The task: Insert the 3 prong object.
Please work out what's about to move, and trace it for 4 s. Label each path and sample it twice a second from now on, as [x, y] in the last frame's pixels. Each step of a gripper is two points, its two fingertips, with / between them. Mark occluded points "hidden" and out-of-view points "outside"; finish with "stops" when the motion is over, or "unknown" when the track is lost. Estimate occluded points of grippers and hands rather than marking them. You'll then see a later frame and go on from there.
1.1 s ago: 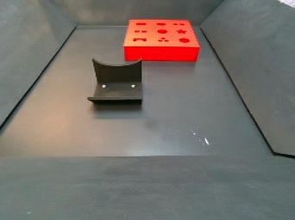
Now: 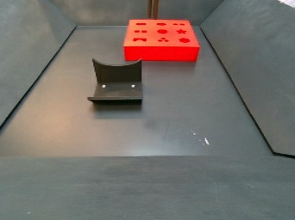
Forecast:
brown three-prong peg: [153, 2] [157, 9] [158, 10] [161, 14] [164, 19] [165, 21] [164, 22] [164, 26] [164, 30]
robot gripper: outside [152, 1]/[162, 0] [153, 1]/[163, 0] [156, 6]/[166, 5] [159, 13]/[168, 11] [160, 16]/[169, 14] [159, 17]/[168, 15] [159, 22]/[169, 19] [159, 26]/[169, 23]

